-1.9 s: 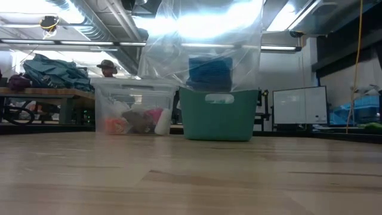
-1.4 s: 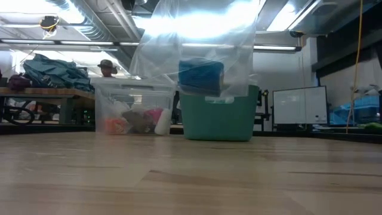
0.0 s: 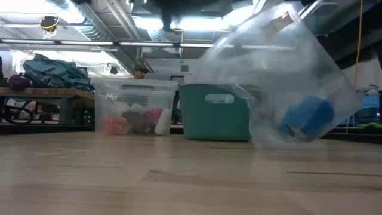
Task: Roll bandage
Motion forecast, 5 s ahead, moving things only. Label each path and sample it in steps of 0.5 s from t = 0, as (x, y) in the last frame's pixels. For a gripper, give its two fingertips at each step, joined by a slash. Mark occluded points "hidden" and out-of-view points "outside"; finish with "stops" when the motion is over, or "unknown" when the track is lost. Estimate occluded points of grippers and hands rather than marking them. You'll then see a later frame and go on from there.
clear zip bag: (278, 81) (285, 81) (272, 73) (266, 72) (269, 73) (292, 60) (315, 47) (315, 59) (304, 66) (304, 66) (309, 65)
blue bandage roll: (308, 118) (313, 122) (297, 113) (291, 115) (295, 117) (321, 95) (348, 73) (339, 94) (321, 106) (319, 108) (324, 108)
robot's left gripper: outside outside outside outside outside outside outside outside (278, 5)/(279, 3) outside outside
robot's right gripper: (285, 1)/(285, 1) outside outside outside outside outside outside outside outside outside outside

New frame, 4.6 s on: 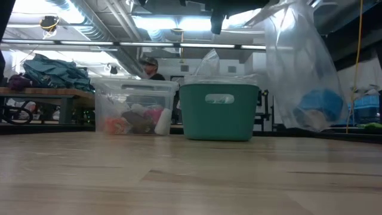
clear zip bag: (304, 66) (310, 65) (315, 64) (321, 63) (328, 65) (326, 64) (298, 58) (304, 57) (283, 49) (237, 23) (219, 37)
blue bandage roll: (320, 108) (325, 107) (329, 107) (336, 107) (349, 110) (349, 111) (310, 102) (318, 99) (295, 87) (250, 47) (235, 44)
robot's left gripper: outside outside outside outside outside outside outside outside outside outside (202, 6)/(202, 6)

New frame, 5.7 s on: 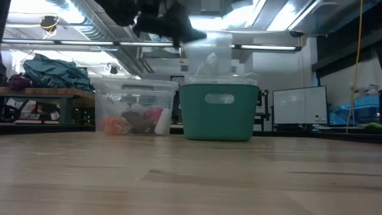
clear zip bag: (209, 64) (219, 75) (216, 81) (217, 84) (218, 88) stops
robot's left gripper: (206, 31)/(206, 31) (217, 45)/(217, 45) (211, 46)/(211, 46) (221, 73)/(221, 73) (221, 65)/(222, 64) (214, 25)/(217, 19) outside (128, 25)/(123, 14) (124, 56)/(121, 46) (122, 63)/(120, 55) (120, 74)/(118, 67)
robot's right gripper: outside outside outside outside outside outside outside (312, 26)/(311, 27) (313, 53)/(311, 53) (312, 68)/(311, 68) (312, 70)/(311, 69)

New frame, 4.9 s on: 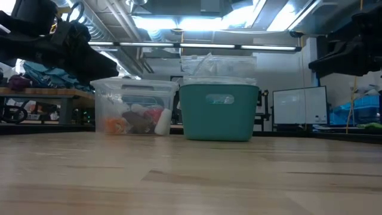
robot's left gripper: (120, 74)/(118, 67) (115, 87)/(113, 80) (101, 105)/(99, 100) (104, 73)/(99, 64) (103, 63)/(98, 53) stops
robot's right gripper: (312, 70)/(311, 69) (313, 71)/(311, 70) (313, 71)/(311, 70) (309, 73)/(307, 72) (300, 71)/(300, 70) (299, 68)/(299, 67) stops

